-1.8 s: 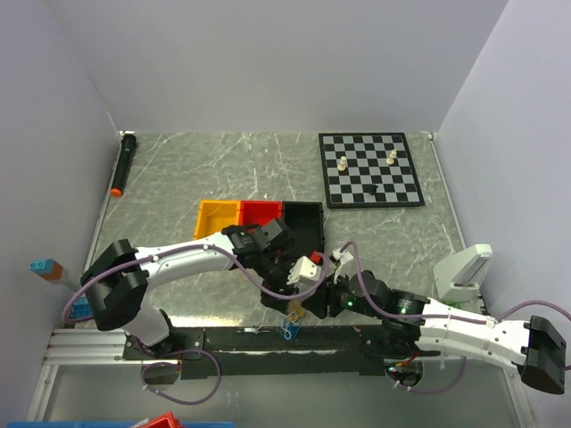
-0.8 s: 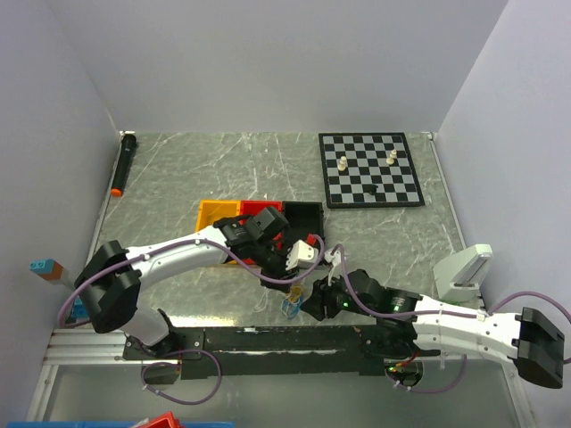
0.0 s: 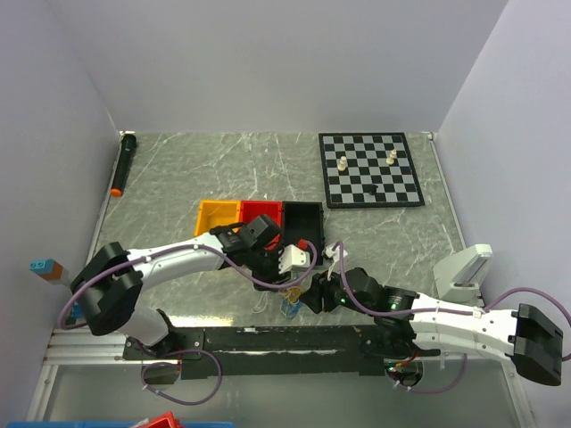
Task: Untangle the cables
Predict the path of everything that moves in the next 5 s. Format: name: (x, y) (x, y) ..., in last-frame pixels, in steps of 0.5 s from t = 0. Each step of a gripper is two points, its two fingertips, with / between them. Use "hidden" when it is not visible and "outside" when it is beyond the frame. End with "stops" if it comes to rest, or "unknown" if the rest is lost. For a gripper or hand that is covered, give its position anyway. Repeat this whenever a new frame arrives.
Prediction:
blue cable: (291, 309) (291, 309) (291, 309) (292, 309) (291, 308) (291, 308) (291, 308) (289, 307) (284, 303) (297, 289) (288, 300)
blue cable: (290, 306) (290, 306) (290, 306) (291, 306) (290, 306) (290, 306) (290, 306) (289, 305) (285, 301) (297, 287) (288, 297)
yellow cable: (293, 293) (293, 294) (293, 294) (293, 295) (292, 295) (291, 296) (291, 297) (289, 296) (290, 290) (301, 273) (292, 284)
white cable: (271, 300) (271, 302) (271, 302) (271, 302) (271, 301) (271, 300) (271, 301) (272, 300) (279, 295) (295, 280) (286, 290)
robot's left gripper: (278, 279)/(278, 291) (275, 285)/(273, 298) (278, 282)/(277, 296) (283, 289)/(281, 302) (284, 290)/(283, 292) (283, 288)/(283, 288) (276, 288)/(275, 302) (279, 283)/(279, 296) (282, 285)/(282, 285) (293, 271)/(293, 271) (281, 281)/(281, 281)
robot's right gripper: (300, 297)/(310, 290) (300, 296)/(310, 289) (299, 297)/(310, 290) (300, 295)/(310, 289) (302, 296)/(312, 289) (298, 290)/(310, 284) (294, 289)/(304, 284) (295, 288)/(300, 286) (295, 289)/(300, 287) (299, 290)/(304, 288) (302, 286)/(316, 274)

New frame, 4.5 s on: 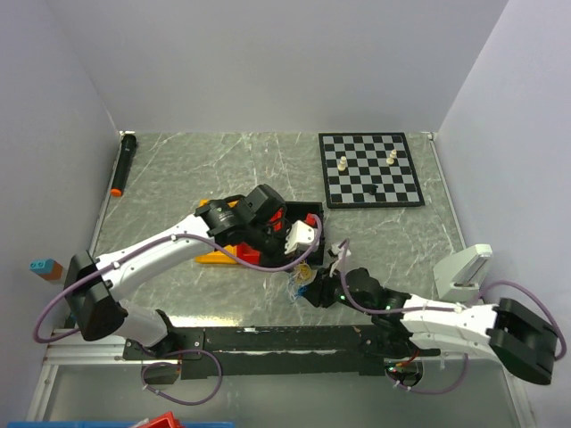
blue cable: (298, 288) (287, 301) (286, 304) (279, 289) (294, 274) (295, 277) (298, 276) (301, 269) (314, 268) (313, 251) (304, 222)
blue cable: (298, 285) (287, 299) (286, 301) (279, 288) (296, 272) (296, 273) (299, 271) (301, 267) (310, 262) (293, 218) (262, 154)
yellow cable: (302, 272) (291, 285) (290, 287) (292, 277) (307, 258) (306, 259) (308, 256) (309, 254) (309, 250) (293, 204) (263, 138)
white cable: (296, 279) (285, 291) (284, 293) (277, 284) (286, 267) (286, 266) (287, 265) (288, 263) (297, 255) (285, 205) (263, 137)
robot's left gripper: (292, 272)/(292, 272) (281, 281)/(281, 281) (280, 285)/(280, 285) (287, 279)/(287, 279) (302, 255)/(302, 255) (301, 253)/(301, 253) (301, 253)/(301, 253) (302, 253)/(302, 253) (297, 240)/(297, 240) (284, 185)/(284, 185) (248, 106)/(248, 106)
robot's right gripper: (299, 290)/(305, 287) (301, 286)/(315, 275) (297, 288)/(309, 276) (290, 285)/(296, 278) (306, 282)/(306, 282) (310, 284)/(322, 279) (300, 282)/(314, 274) (302, 269)/(307, 267) (321, 272)/(321, 272) (333, 295)/(333, 295) (338, 301)/(338, 301)

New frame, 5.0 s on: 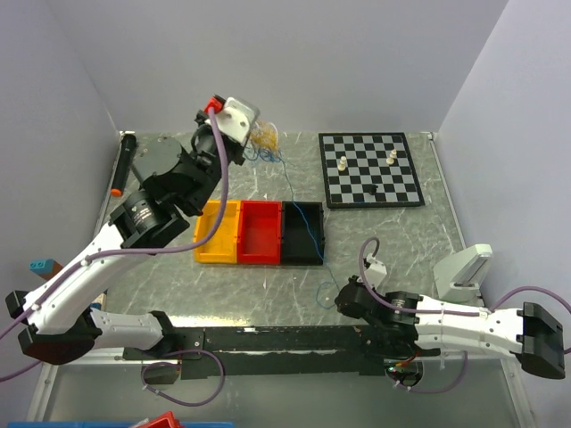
blue cable: (304, 223) (293, 208) (315, 299) (311, 245) (311, 217) (306, 185) (304, 193) (298, 227) (296, 232) (299, 235) (301, 231)
blue cable: (263, 154) (239, 137) (186, 72) (225, 145) (226, 178) (241, 198) (244, 199) (240, 195) (241, 196) (247, 200) (257, 222)
yellow cable: (264, 139) (238, 113) (183, 53) (227, 129) (231, 162) (243, 186) (246, 189) (245, 186) (245, 185) (250, 185) (259, 207)
white cable: (264, 138) (241, 112) (182, 55) (228, 126) (230, 158) (242, 181) (245, 184) (243, 180) (244, 180) (248, 181) (255, 205)
robot's left gripper: (248, 106)/(248, 106) (219, 75)/(219, 75) (169, 32)/(169, 32) (226, 113)/(226, 113) (218, 144)/(218, 144) (235, 168)/(235, 168) (235, 170)/(235, 170) (233, 167)/(233, 167) (234, 167)/(234, 167) (239, 167)/(239, 167) (249, 188)/(249, 188)
robot's right gripper: (339, 301)/(339, 301) (342, 302)/(342, 302) (340, 300)/(340, 300) (328, 241)/(328, 241) (328, 183)/(328, 183) (320, 158)/(320, 158) (318, 170)/(318, 170) (307, 212)/(307, 212) (308, 228)/(308, 228) (299, 218)/(315, 221) (286, 237)/(301, 231)

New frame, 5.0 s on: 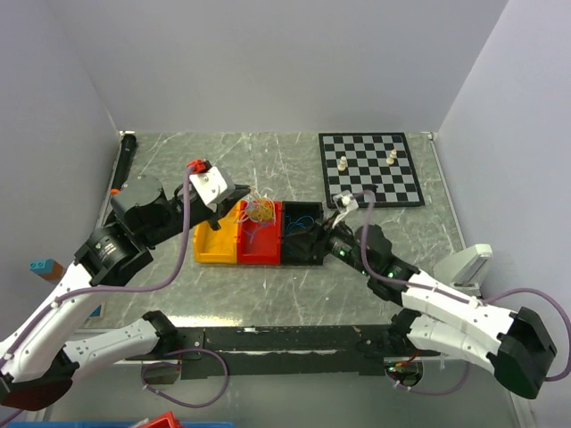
blue cable: (258, 224) (272, 229) (277, 227) (270, 217) (258, 203) (256, 197) (271, 208) (298, 277) (279, 271) (310, 229) (309, 203)
yellow cable: (260, 210) (274, 222) (276, 217) (265, 194) (217, 130) (187, 87) (178, 64) (134, 33) (210, 105) (219, 150) (231, 175)
white cable: (255, 208) (266, 219) (269, 215) (263, 201) (216, 134) (187, 90) (181, 65) (130, 32) (205, 106) (218, 148) (232, 174)
robot's left gripper: (250, 189)/(250, 189) (265, 202)/(265, 202) (265, 200)/(265, 200) (251, 169)/(251, 169) (194, 81)/(194, 81) (154, 36)/(154, 36) (144, 12)/(144, 12) outside (183, 76)/(183, 76) (202, 126)/(202, 126) (235, 168)/(235, 168)
robot's right gripper: (284, 237)/(299, 231) (268, 242)/(278, 226) (269, 222)/(269, 222) (278, 235)/(278, 235) (299, 270)/(299, 270) (313, 289)/(313, 289) (332, 297)/(332, 297) (334, 297)/(334, 297) (317, 262)/(317, 262) (321, 196)/(321, 196) (320, 151)/(320, 151)

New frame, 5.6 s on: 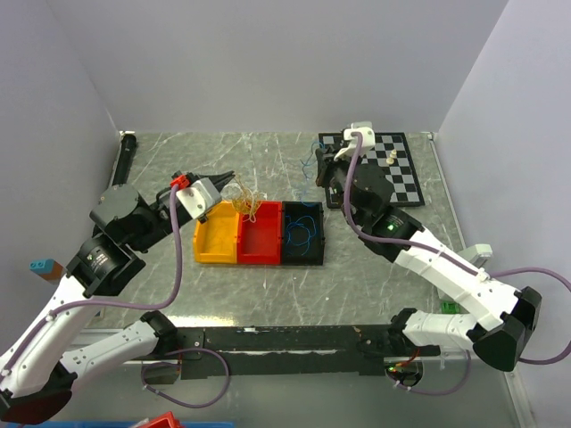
blue cable: (307, 174) (309, 169) (317, 173) (324, 183) (298, 176) (311, 164) (316, 180) (308, 191) (301, 202) (300, 216) (305, 221)
robot's right gripper: (319, 149)/(319, 149) (327, 145)/(327, 145) (352, 124)/(352, 124) (344, 125)/(344, 125) (322, 143)/(322, 143) (331, 125)/(331, 125) (339, 122)/(339, 122) (325, 148)/(325, 148) (308, 170)/(308, 170) (315, 212)/(315, 212) (331, 230)/(331, 230)

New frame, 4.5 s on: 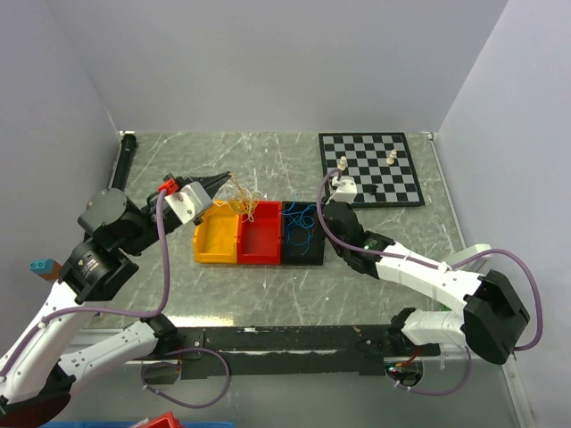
blue cable: (300, 216) (305, 221) (298, 224) (297, 230) (297, 232) (294, 234) (298, 230) (295, 231) (297, 230) (297, 227) (297, 233)
yellow cable: (241, 203) (242, 203) (244, 203) (244, 204) (244, 209) (244, 209) (244, 209) (246, 209) stops
white cable: (245, 203) (246, 203) (248, 203) (248, 204) (246, 210) (246, 210) (246, 210) (248, 210) (248, 210) (248, 211) (251, 214)
robot's left gripper: (231, 175)/(231, 175) (232, 175)/(232, 175) (234, 175)/(234, 175) (234, 175)/(234, 175) (234, 180)/(234, 180) (234, 181)/(234, 181) (234, 182)/(234, 182) (236, 181)/(236, 181) (236, 181)/(236, 181) (236, 182)/(236, 182) (240, 190)/(240, 190)
robot's right gripper: (316, 214)/(316, 214) (332, 231)/(332, 231) (309, 218)/(309, 218) (301, 223)/(301, 223) (292, 213)/(309, 215) (298, 219)/(299, 219) (292, 250)/(304, 248) (287, 264)/(295, 261) (291, 255)/(291, 255) (294, 217)/(294, 217) (290, 227)/(302, 226)

